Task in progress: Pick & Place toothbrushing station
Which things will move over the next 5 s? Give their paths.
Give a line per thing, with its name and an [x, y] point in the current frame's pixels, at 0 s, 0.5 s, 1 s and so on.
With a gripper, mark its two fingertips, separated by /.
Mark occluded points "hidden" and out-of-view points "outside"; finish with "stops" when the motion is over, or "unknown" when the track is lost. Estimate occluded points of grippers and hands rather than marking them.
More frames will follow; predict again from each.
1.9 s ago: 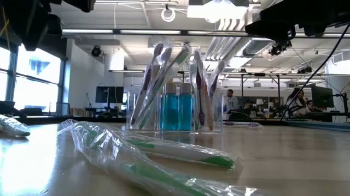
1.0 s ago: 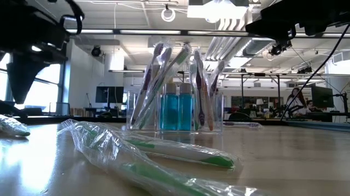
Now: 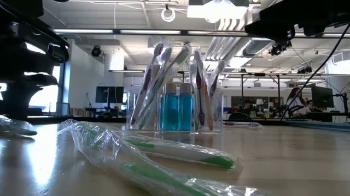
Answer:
wrapped green toothbrush: [14, 126] [42, 81] [71, 35] [141, 21] [222, 15] [259, 12] [259, 25] [256, 39] [253, 50] [249, 62] [243, 53]
robot's left gripper: [16, 136]/outside [12, 133]/[9, 134] [95, 44]/[94, 44] outside [226, 15]/[223, 17] [242, 23]/[239, 25] [235, 29]/[233, 31] [237, 26]/[229, 35] outside/[213, 21] [147, 11]/[128, 20] [116, 50]/[100, 52]
robot's right gripper: [259, 17]/[246, 30] [250, 28]/[239, 41] [272, 14]/[247, 33] [265, 5]/[244, 39] [236, 5]/[225, 37] [222, 6]/[210, 39] [209, 1]/[199, 27] [204, 12]/[202, 16] [205, 27]/[204, 28] [226, 25]/[226, 25] [261, 23]/[260, 23]

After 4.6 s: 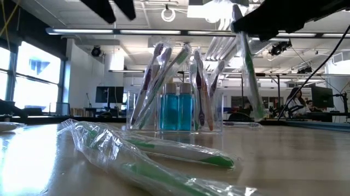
wrapped green toothbrush: [249, 64] [241, 50] [234, 36] [226, 31] [217, 57] [215, 74] [215, 81] stops
robot's left gripper: [136, 21]/[119, 25] [113, 50]/[97, 51] [111, 54]/[97, 53] [113, 38]/[95, 33] [115, 32]/[97, 26] [115, 33]/[97, 27] [114, 34]/[97, 28] [114, 34]/[97, 28] [114, 36]/[96, 30] [113, 38]/[95, 32] [113, 38]/[95, 33]
robot's right gripper: [232, 28]/[232, 29] [268, 18]/[267, 18] outside outside [214, 28]/[214, 29] [211, 43]/[211, 44] [211, 53]/[210, 53] [211, 55]/[211, 56] [211, 55]/[211, 58] [213, 51]/[210, 60] [217, 35]/[213, 45]

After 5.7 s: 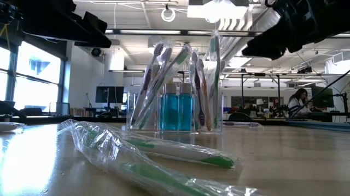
wrapped purple toothbrush: [241, 125] [241, 125] [241, 125] [241, 125] [241, 125] [246, 114] [255, 95] [262, 75] [262, 49] [263, 23] [257, 10]
robot's left gripper: [111, 43]/[93, 37] [112, 42]/[94, 36] [112, 40]/[95, 35] [113, 52]/[94, 49] [118, 56]/[100, 53] [124, 45]/[109, 41] [108, 41]/[81, 28] [124, 23]/[104, 9] outside outside outside
robot's right gripper: [246, 45]/[241, 52] [246, 61]/[249, 66] [248, 89]/[256, 92] [238, 114]/[246, 115] [240, 131]/[248, 131] [245, 130]/[246, 130] [249, 113]/[249, 113] [256, 72]/[257, 72] [265, 7]/[265, 7] outside outside

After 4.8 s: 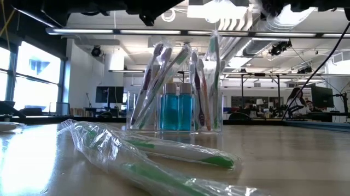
wrapped purple toothbrush: [264, 8] [248, 14] [232, 21] [228, 24] [226, 25] [225, 27] [224, 29] [213, 26] [179, 25] [146, 31] [140, 47]
robot's left gripper: outside outside outside outside [198, 0]/outside [199, 0]/outside [199, 0]/outside outside outside outside [146, 28]/[146, 27]
robot's right gripper: outside [228, 9]/[227, 10] [225, 21]/[224, 22] [223, 27]/[222, 28] [223, 29]/[222, 29] [224, 31]/[222, 33] [231, 31]/[228, 32] [232, 27]/[228, 30] [248, 4]/[244, 7] stops

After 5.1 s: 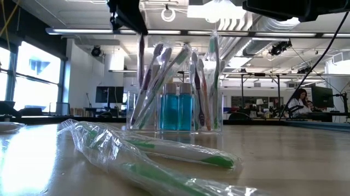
wrapped purple toothbrush: [142, 51] [139, 75] [143, 84] stops
robot's left gripper: [147, 34]/[147, 34] [148, 56]/[148, 56] [150, 71]/[150, 70] [155, 78]/[155, 77] [151, 81]/[154, 78] [160, 57]/[163, 53] [125, 36]/[127, 31] [72, 44]/[67, 39] [3, 88]/outside outside outside
robot's right gripper: [248, 3]/[244, 6] [248, 3]/[244, 6] [248, 4]/[244, 7] [248, 5]/[244, 8] [248, 5]/[244, 8] [248, 5]/[244, 8] [249, 10]/[244, 12] [249, 8]/[244, 11] [249, 9]/[244, 12] [242, 15]/[238, 18] [241, 17]/[237, 20]

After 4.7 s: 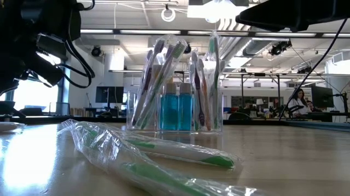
wrapped blue toothbrush: [9, 127] [9, 127] [9, 127] [13, 123] [40, 94] [132, 51] [184, 49] [200, 48] [213, 50] [214, 51] [216, 54]
robot's left gripper: outside outside outside outside [52, 95]/[52, 95] outside [206, 9]/[206, 9] outside [231, 1]/[231, 1] [228, 6]/[228, 6] [229, 12]/[229, 12]
robot's right gripper: [241, 16]/[237, 19] [241, 18]/[237, 20] [241, 18]/[237, 20] [241, 18]/[237, 21] [241, 18]/[237, 21] outside/[237, 1] outside outside outside [236, 1]/[228, 10] outside

